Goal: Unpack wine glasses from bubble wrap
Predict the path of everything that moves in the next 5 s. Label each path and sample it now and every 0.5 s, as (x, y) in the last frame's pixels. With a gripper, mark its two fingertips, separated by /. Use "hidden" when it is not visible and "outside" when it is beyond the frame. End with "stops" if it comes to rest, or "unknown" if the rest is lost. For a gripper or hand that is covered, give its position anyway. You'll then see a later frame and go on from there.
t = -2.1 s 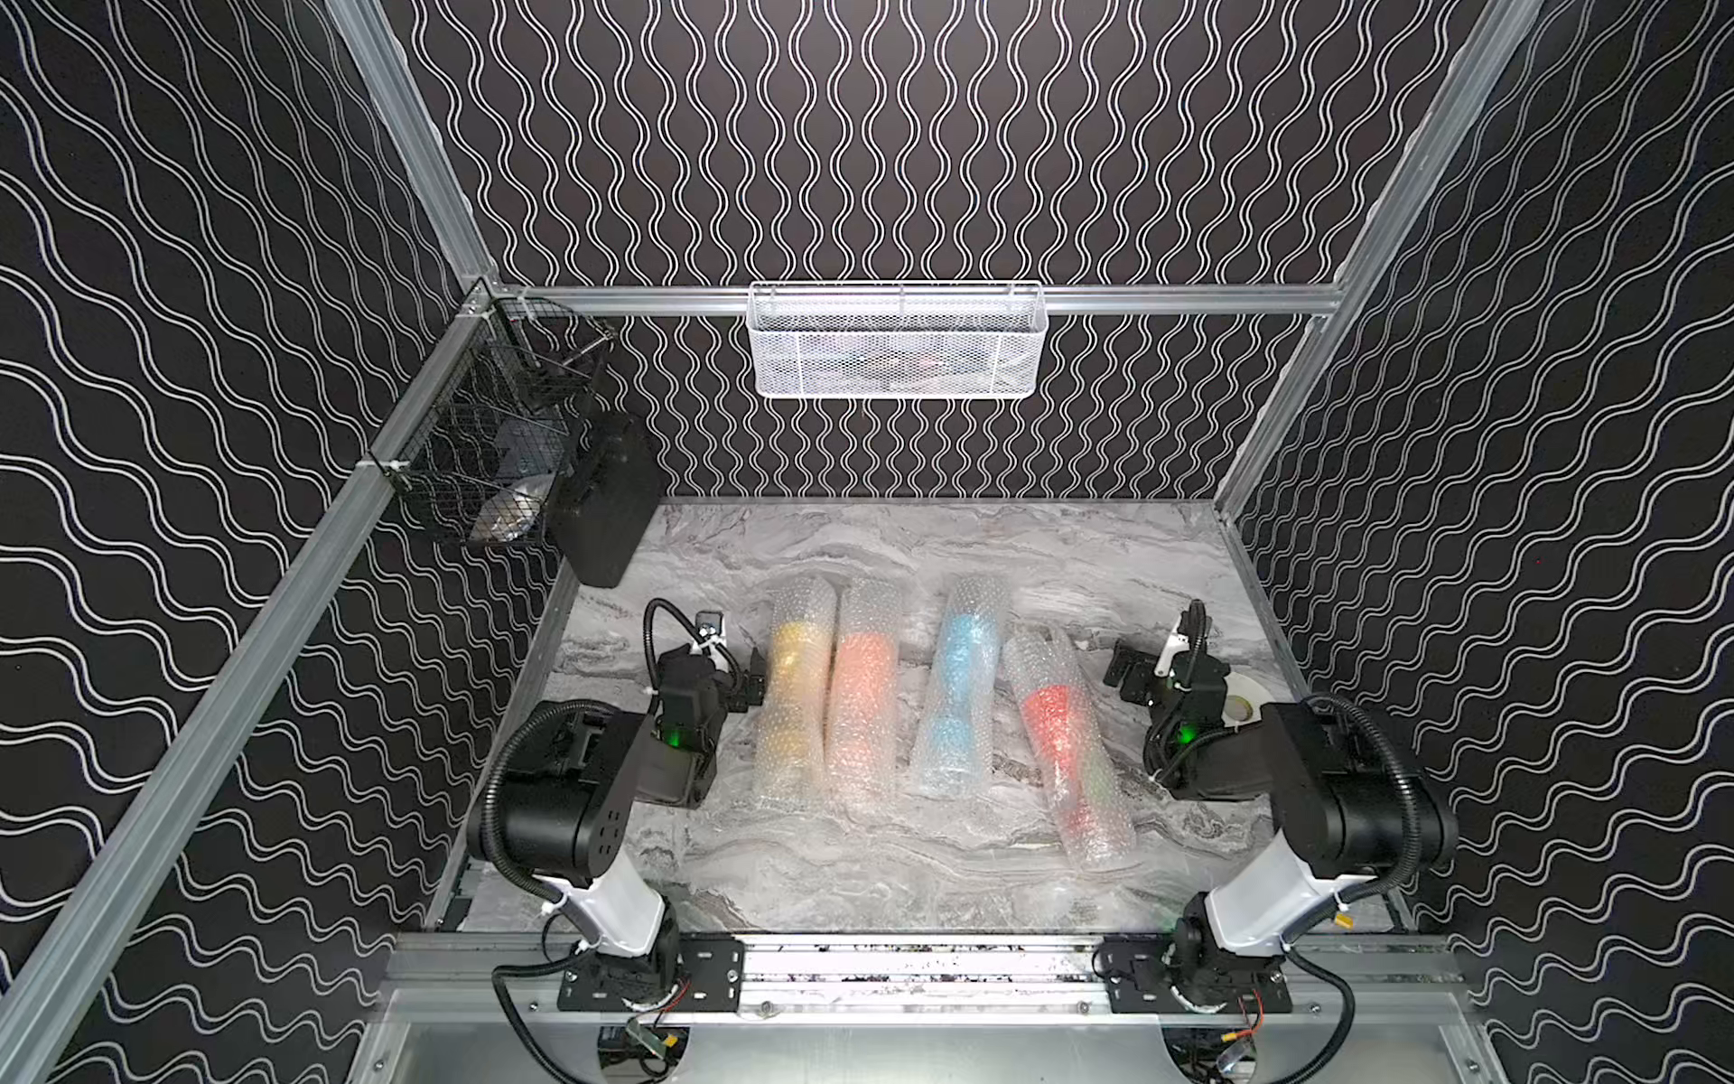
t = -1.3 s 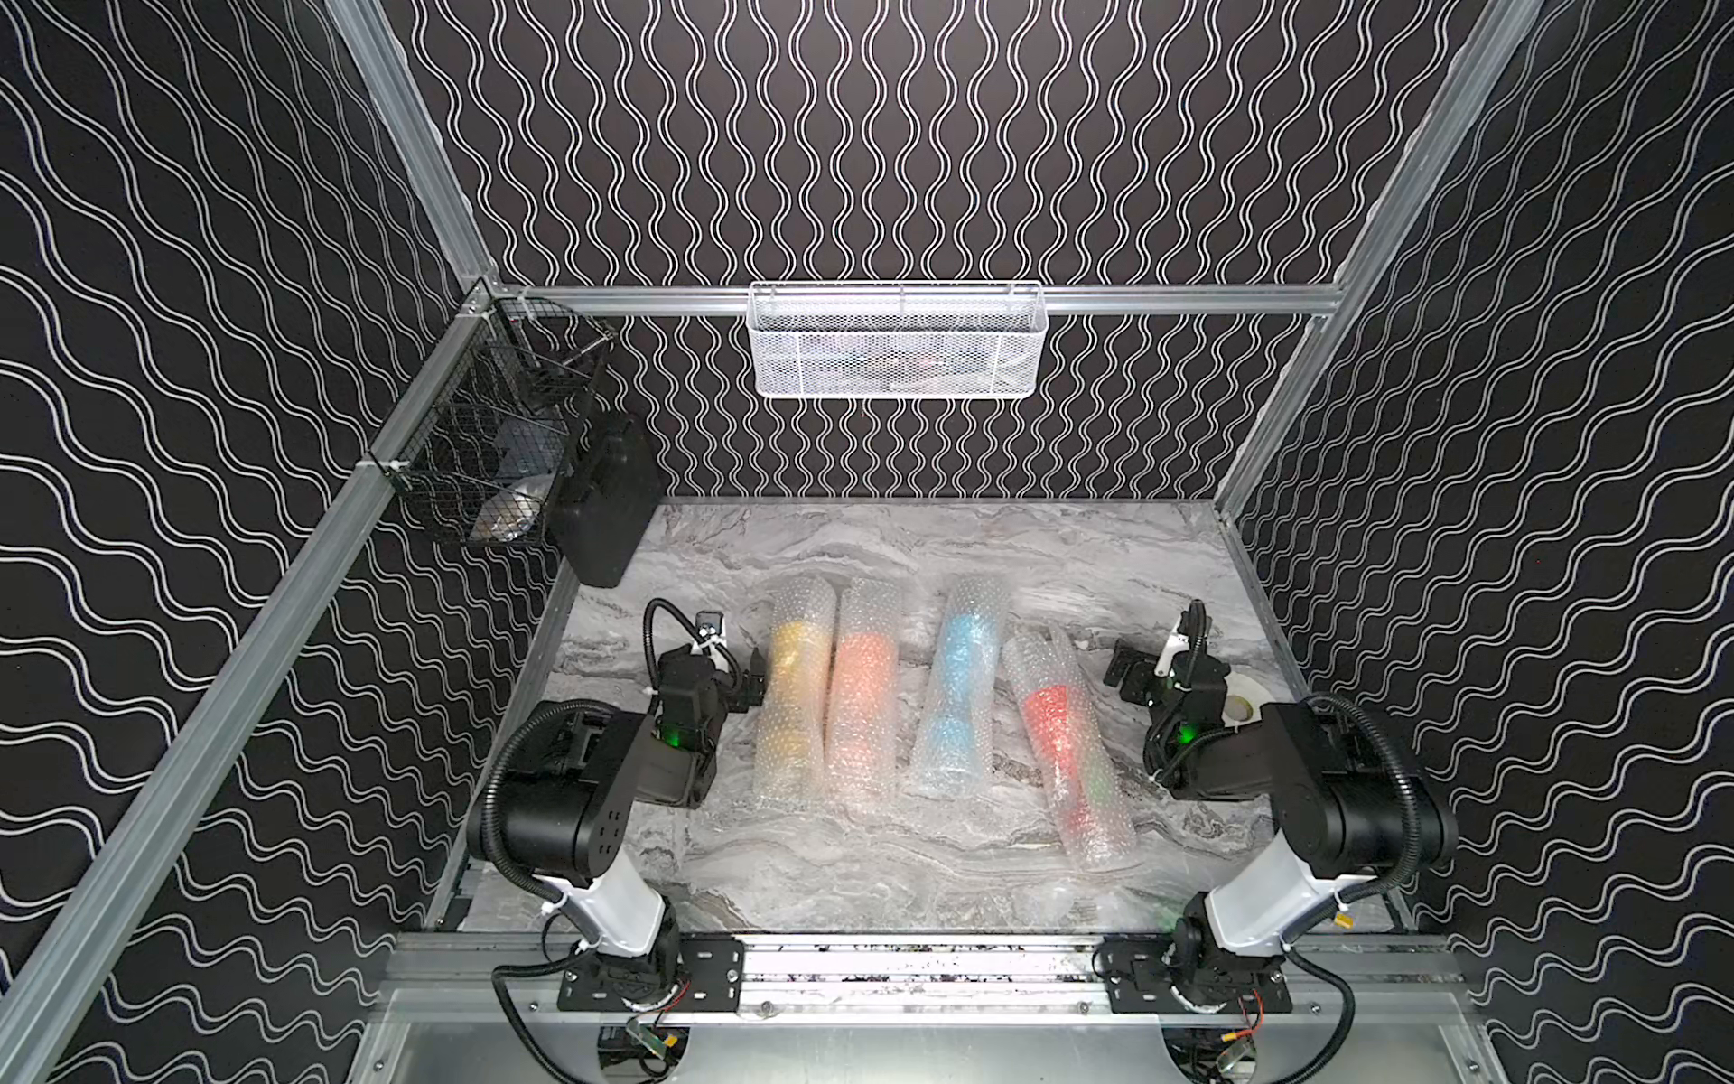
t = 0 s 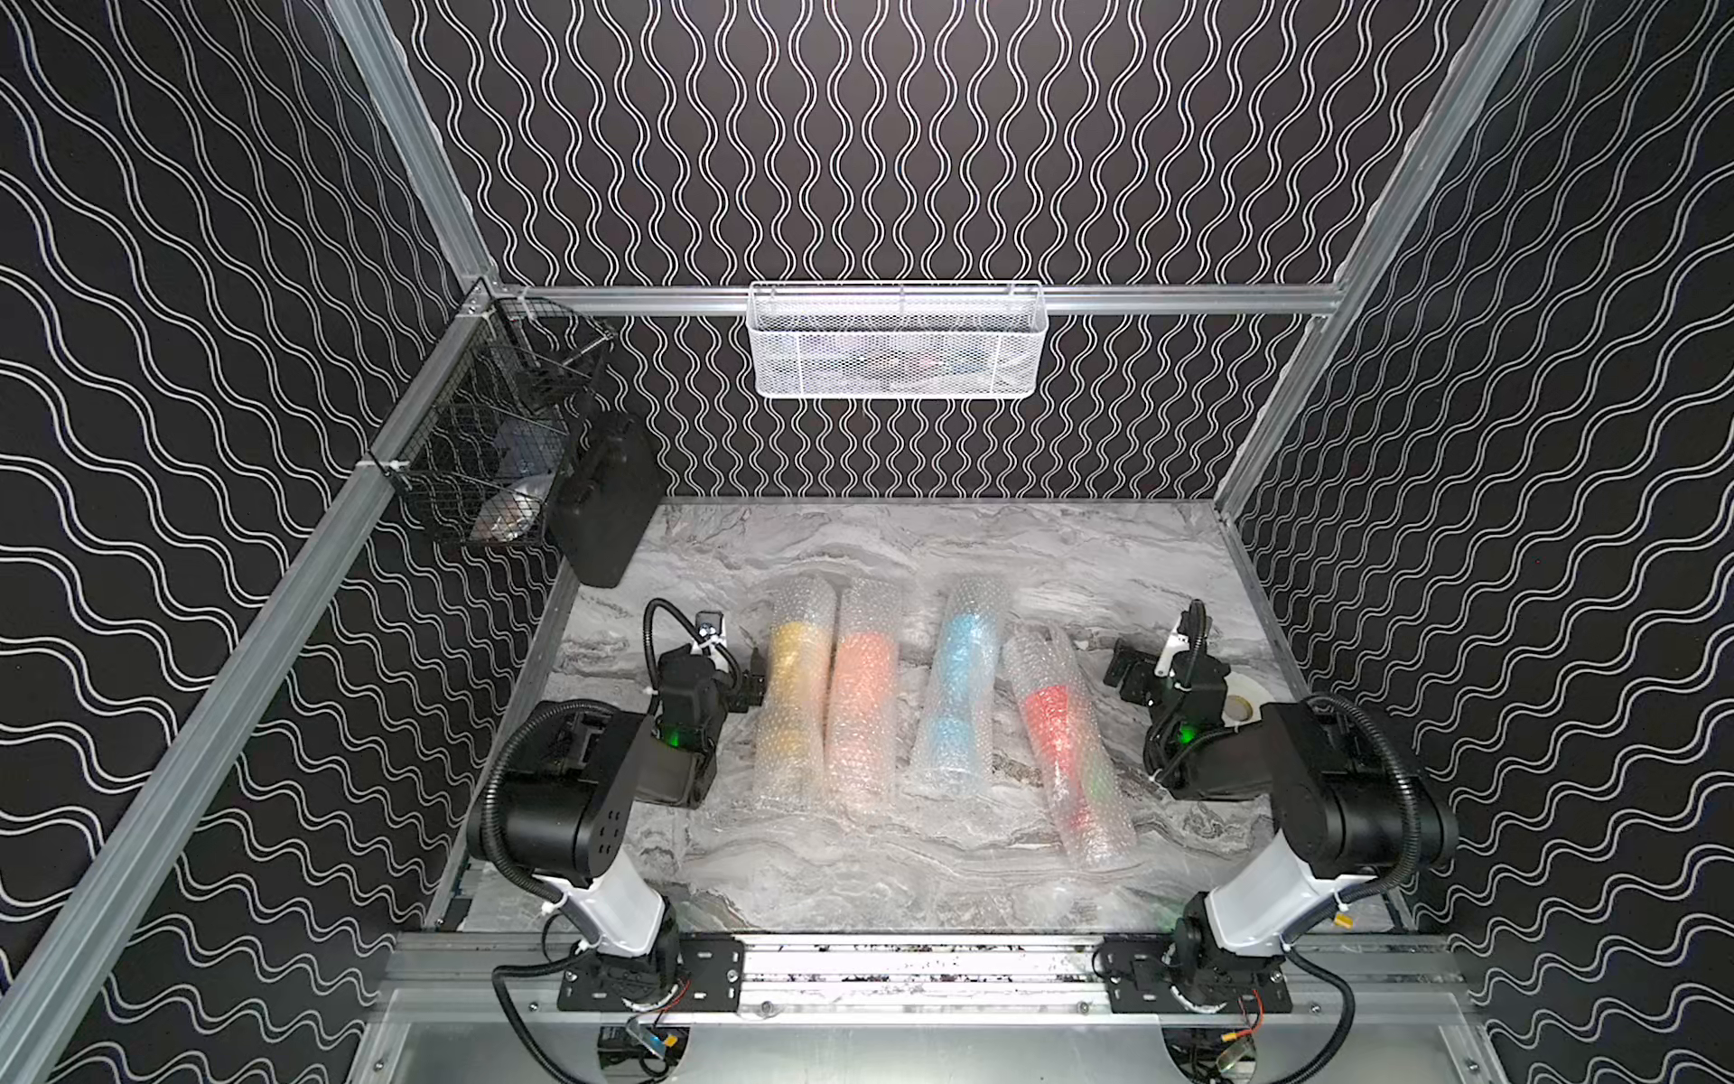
bubble-wrapped orange glass: (864, 696) (864, 696) (864, 696) (864, 696) (864, 696) (884, 696) (943, 694) stops
bubble-wrapped blue glass: (959, 686) (959, 686) (959, 686) (959, 686) (959, 686) (973, 688) (1013, 694) stops
robot's left gripper: (692, 648)/(754, 652) (685, 640)/(749, 642) (675, 601)/(741, 593) (722, 646)/(779, 629) (717, 661)/(772, 639) (724, 675)/(774, 648) (752, 678)/(792, 653) (772, 671)/(803, 651) (786, 673)/(808, 659) (789, 673)/(811, 659) (797, 668)/(823, 654)
robot's right gripper: (1121, 643)/(1184, 660) (1127, 629)/(1192, 646) (1124, 581)/(1181, 609) (904, 615)/(959, 616) (808, 665)/(850, 663) (799, 684)/(841, 682) (882, 660)/(926, 665) (834, 649)/(877, 647) (819, 655)/(855, 650) (837, 660)/(855, 657) (841, 663)/(849, 661)

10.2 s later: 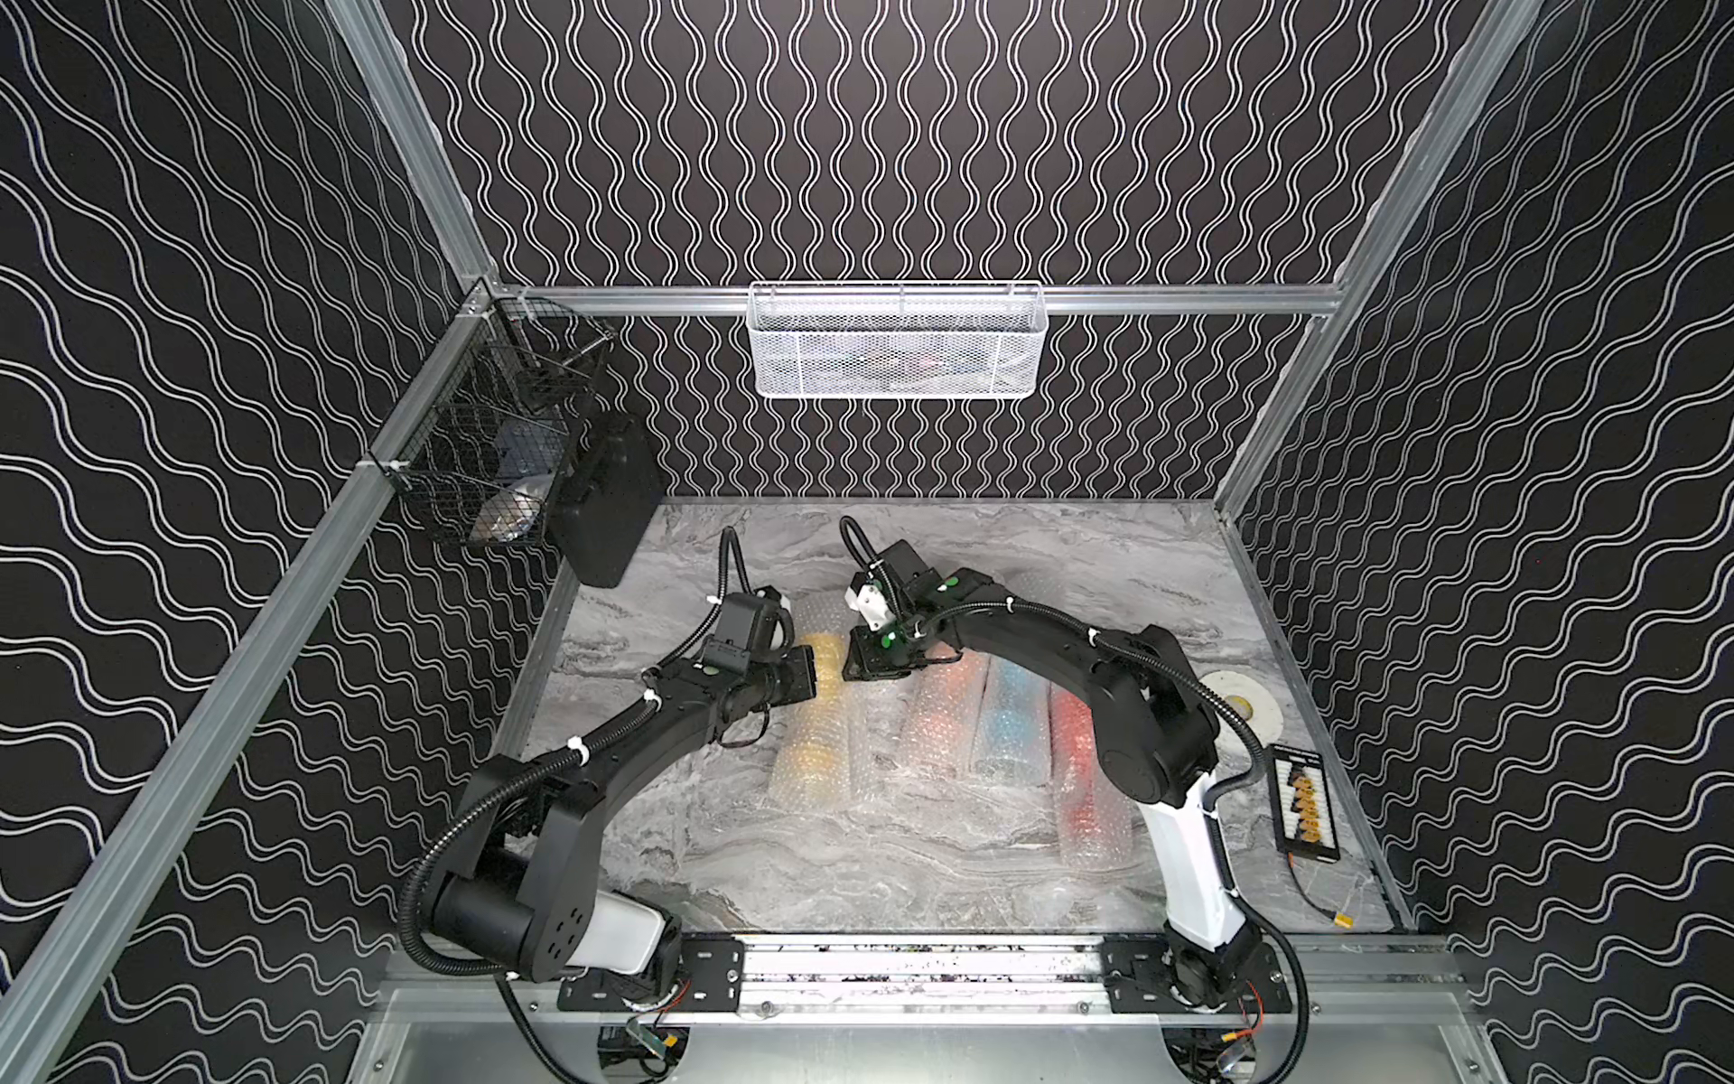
robot's left gripper: (812, 675)/(812, 675) (814, 675)/(814, 675) (813, 674)/(813, 674) (806, 673)/(806, 673) (791, 676)/(791, 676) (789, 677)/(789, 677) (769, 670)/(787, 666) (781, 669)/(807, 665) (790, 689)/(814, 689) (788, 689)/(788, 689) (755, 676)/(755, 676)
robot's right gripper: (843, 676)/(857, 675) (840, 677)/(854, 676) (847, 676)/(848, 676) (852, 670)/(853, 670) (866, 667)/(867, 667) (865, 666)/(866, 666) (866, 667)/(867, 666) (866, 668)/(867, 668) (866, 667)/(867, 667) (870, 666)/(871, 666) (881, 657)/(882, 657)

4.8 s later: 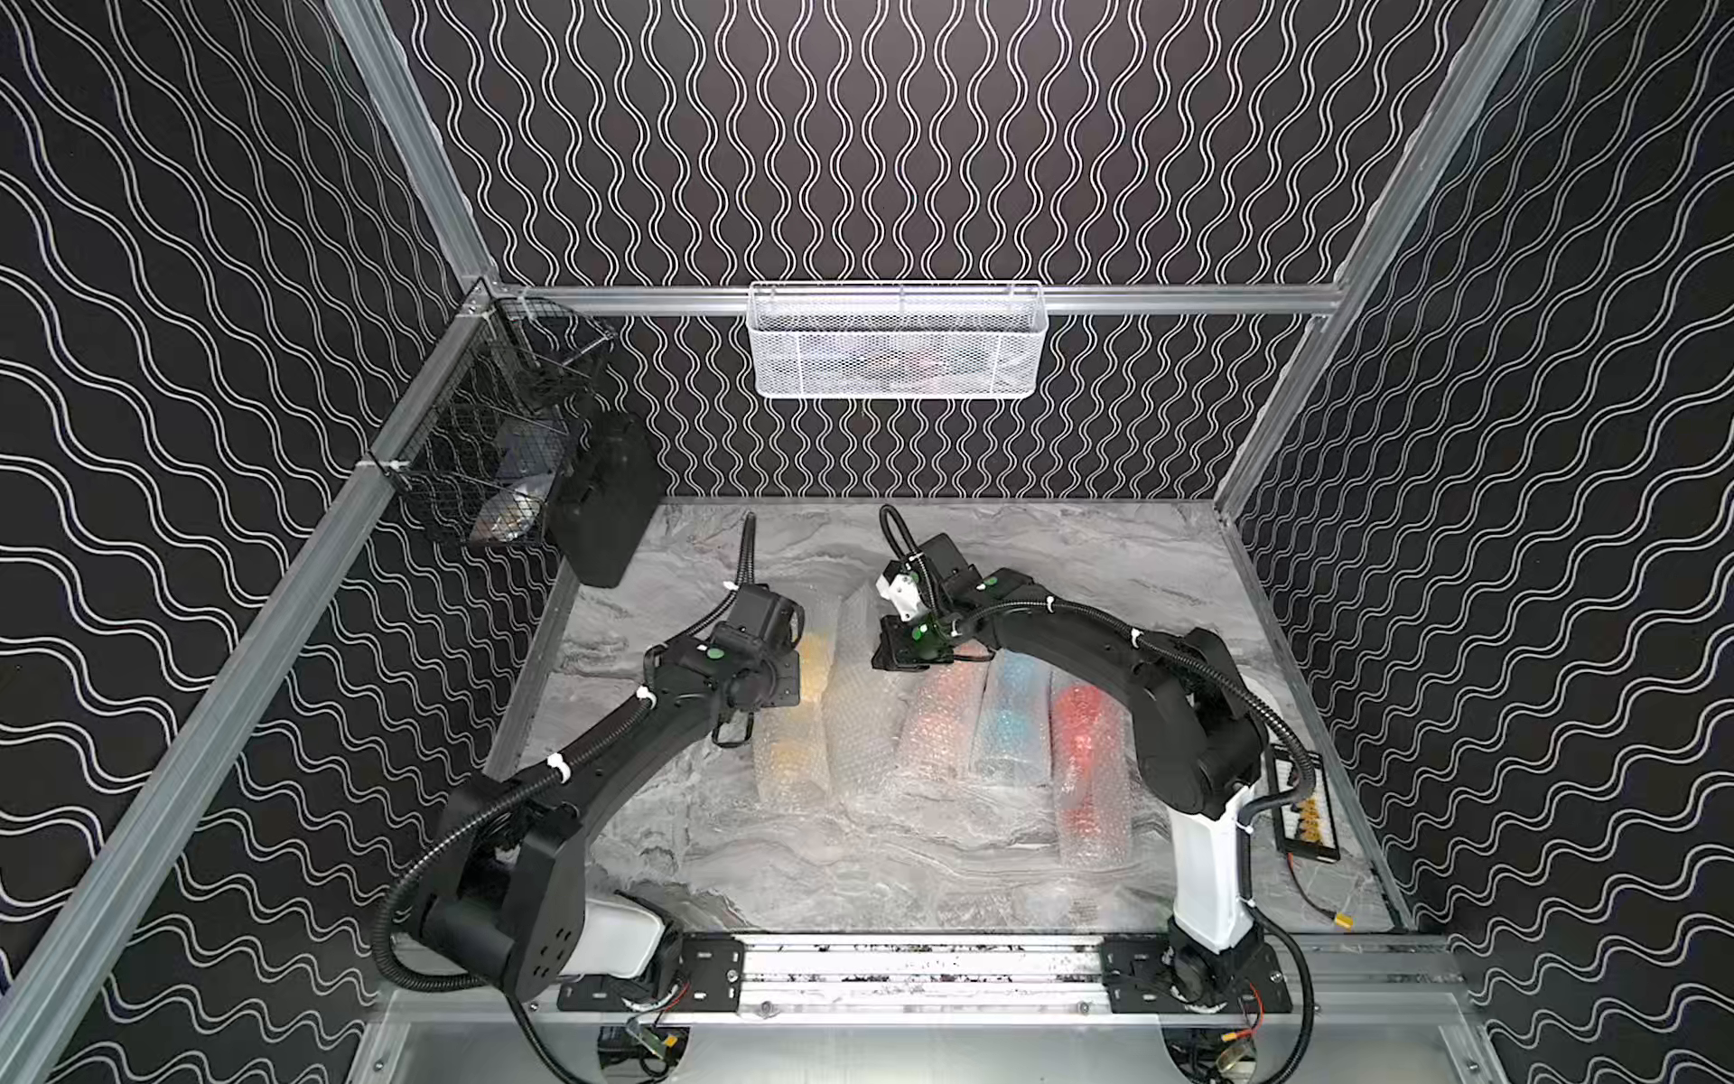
yellow wine glass: (802, 699) (812, 689) (822, 680) (825, 682) (829, 683) (826, 683) (826, 683) (826, 683) (826, 682) (824, 676) (816, 659)
clear bubble wrap sheet: (829, 699) (819, 698) (810, 697) (812, 698) (813, 699) (805, 699) (794, 699) (792, 699) (794, 699) (795, 692) (786, 675)
robot's left gripper: (772, 680)/(772, 680) (735, 674)/(746, 671) (716, 634)/(746, 625) (746, 675)/(780, 669) (764, 690)/(800, 690) (727, 689)/(758, 689) (672, 672)/(703, 663) (663, 668)/(695, 656) (721, 696)/(747, 682) (725, 683)/(749, 668) (706, 641)/(732, 626)

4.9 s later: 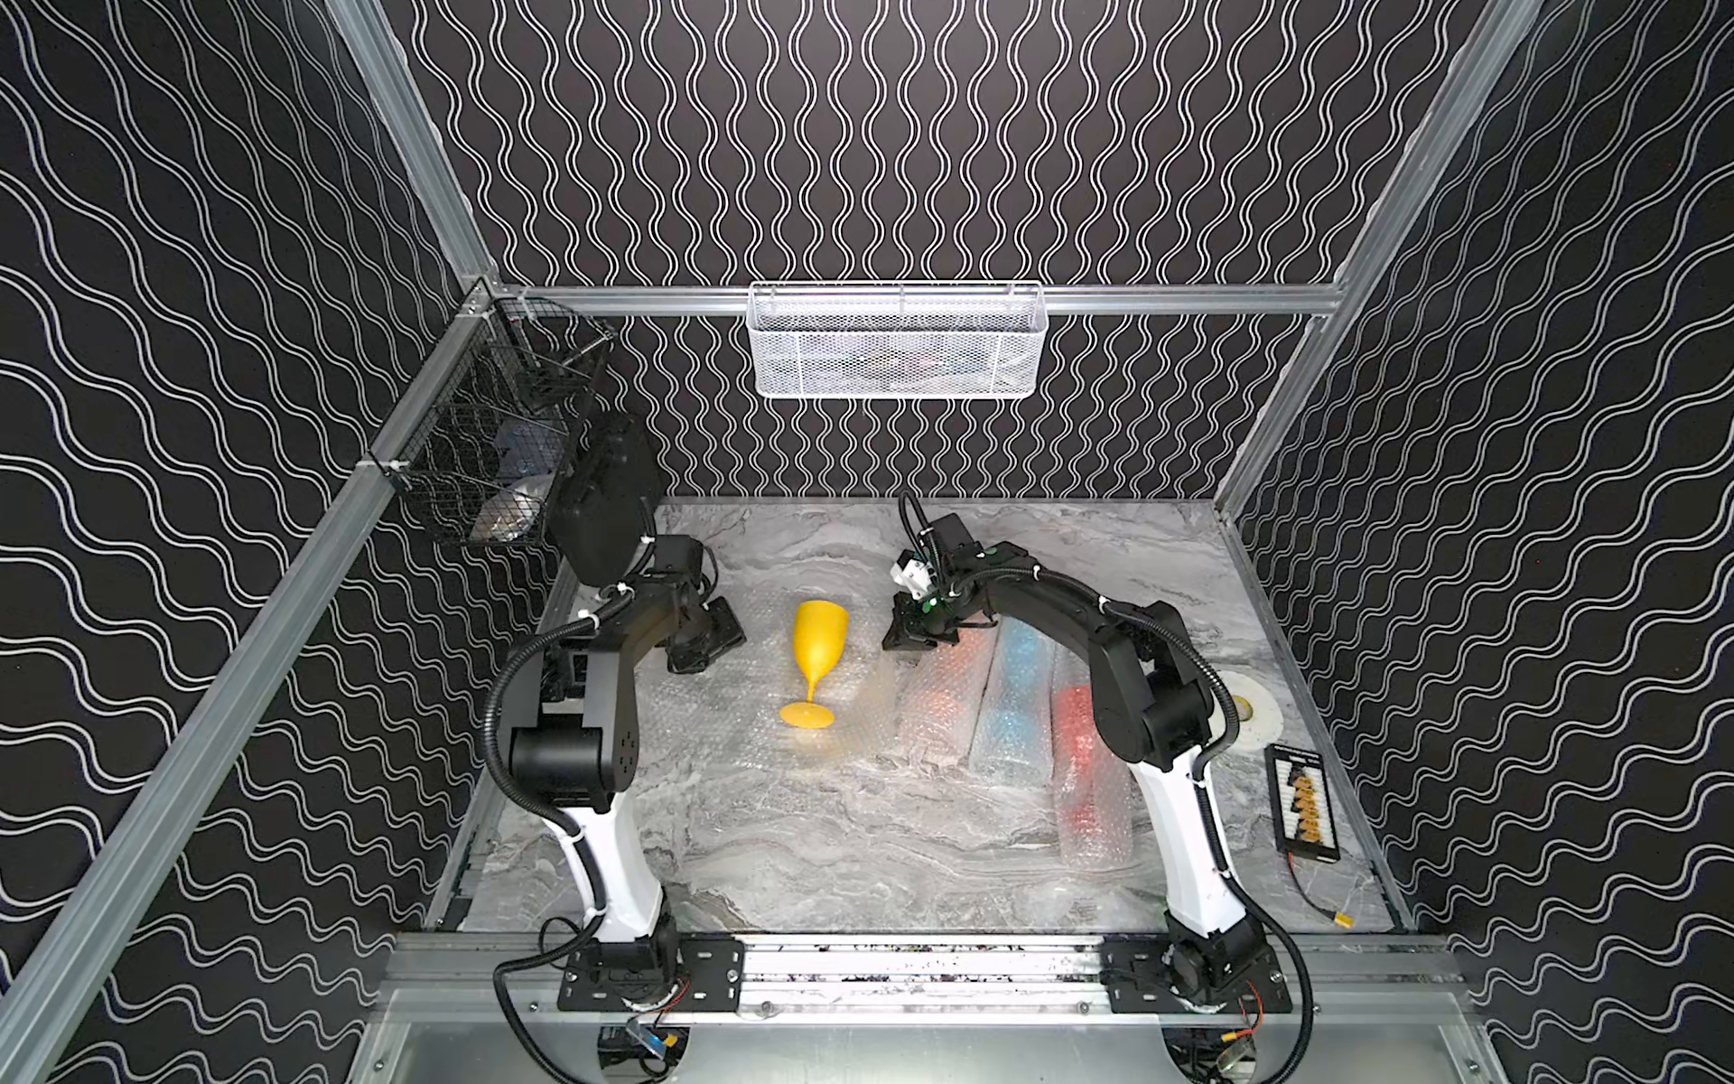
yellow wine glass: (816, 659) (816, 659) (816, 654) (816, 649) (814, 621) (810, 597) (806, 581) stops
clear bubble wrap sheet: (788, 675) (777, 675) (774, 670) (772, 665) (769, 639) (764, 617) (760, 602) (760, 596) stops
robot's left gripper: (715, 656)/(740, 640) (637, 649)/(665, 633) (643, 662)/(661, 653) (658, 649)/(658, 649) (660, 622)/(660, 622) (662, 598)/(662, 598) (661, 581)/(661, 581) (662, 570)/(663, 569) (650, 585)/(667, 573) (692, 611)/(710, 600) (723, 647)/(740, 637)
robot's right gripper: (883, 646)/(885, 646) (882, 646)/(884, 646) (878, 641)/(880, 641) (874, 629)/(876, 630) (865, 603)/(866, 603) (862, 586)/(863, 587) (850, 566)/(852, 567) (848, 557)/(856, 559) (858, 545)/(882, 550) (876, 595)/(902, 600) (867, 606)/(889, 609)

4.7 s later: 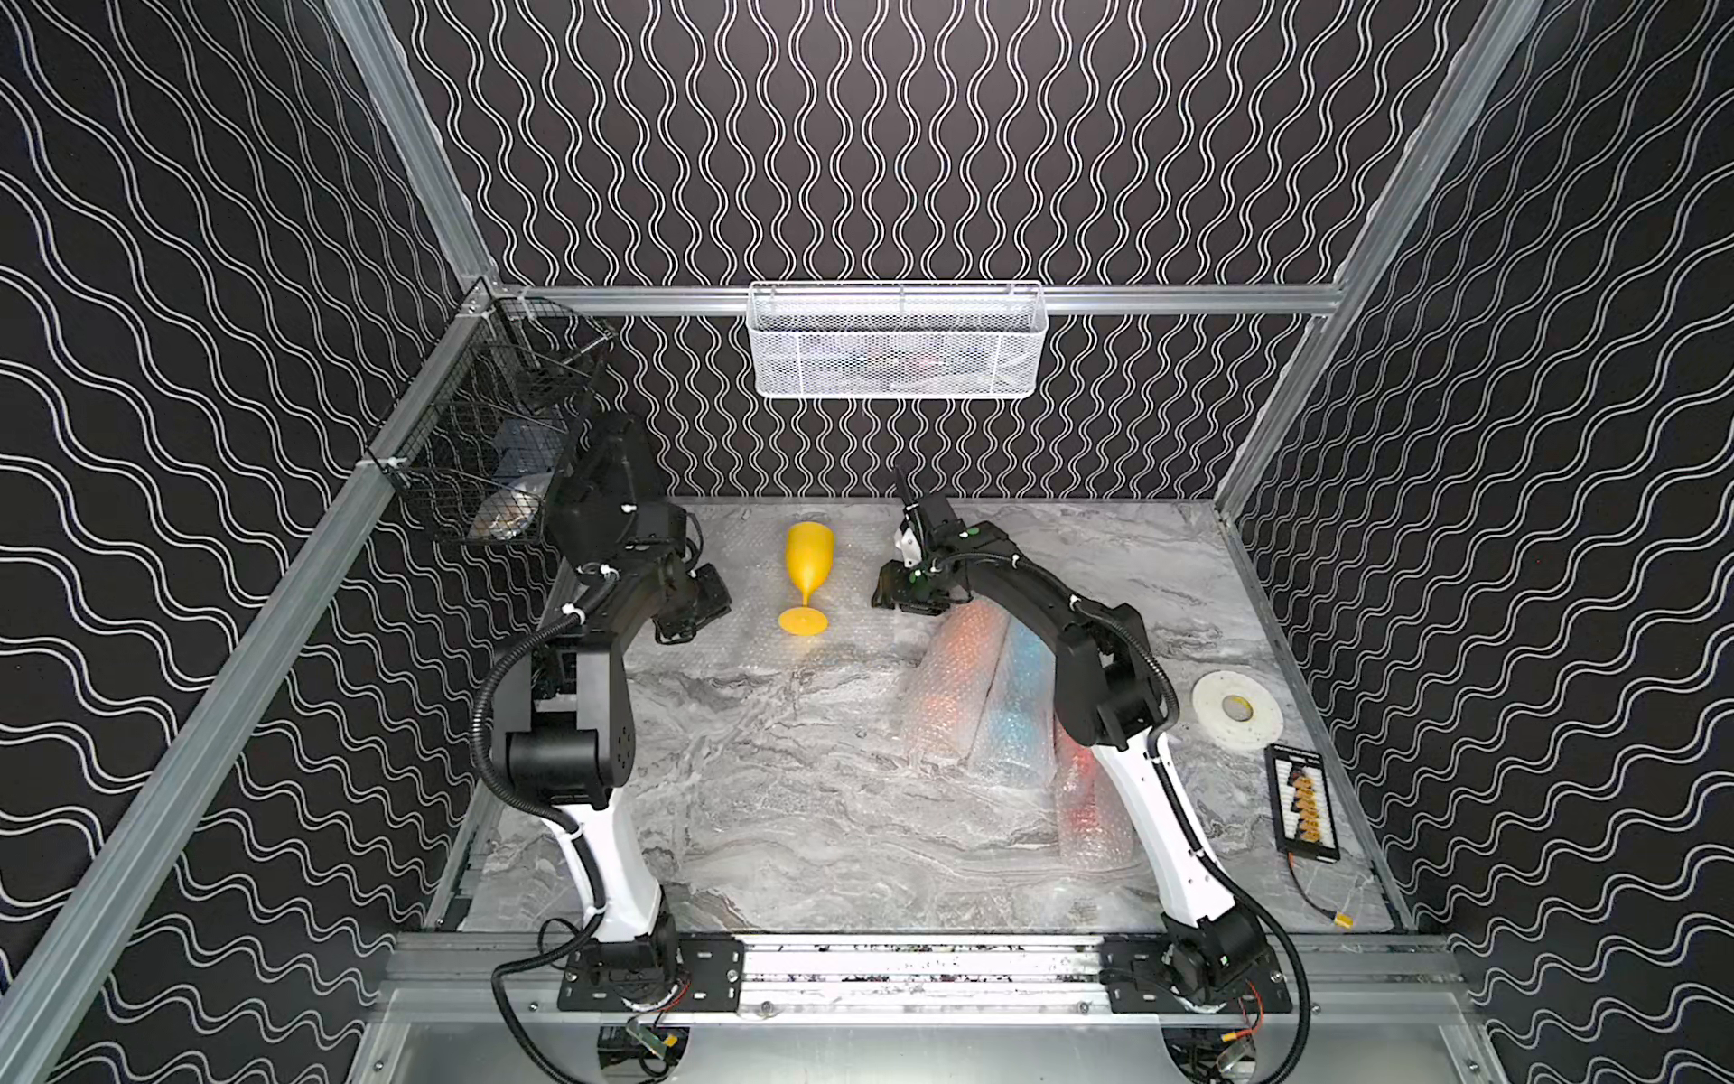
robot's left gripper: (708, 620)/(726, 609) (725, 631)/(742, 622) (712, 621)/(727, 611) (701, 617)/(720, 607) (738, 583)/(767, 573) (767, 582)/(794, 577) (779, 591)/(799, 589) (779, 583)/(789, 583) (777, 569)/(791, 569) (775, 589)/(793, 589) (780, 586)/(786, 586)
robot's right gripper: (872, 603)/(899, 607) (867, 605)/(881, 607) (860, 588)/(871, 591) (857, 582)/(874, 586) (864, 570)/(885, 574) (884, 576)/(906, 580) stops

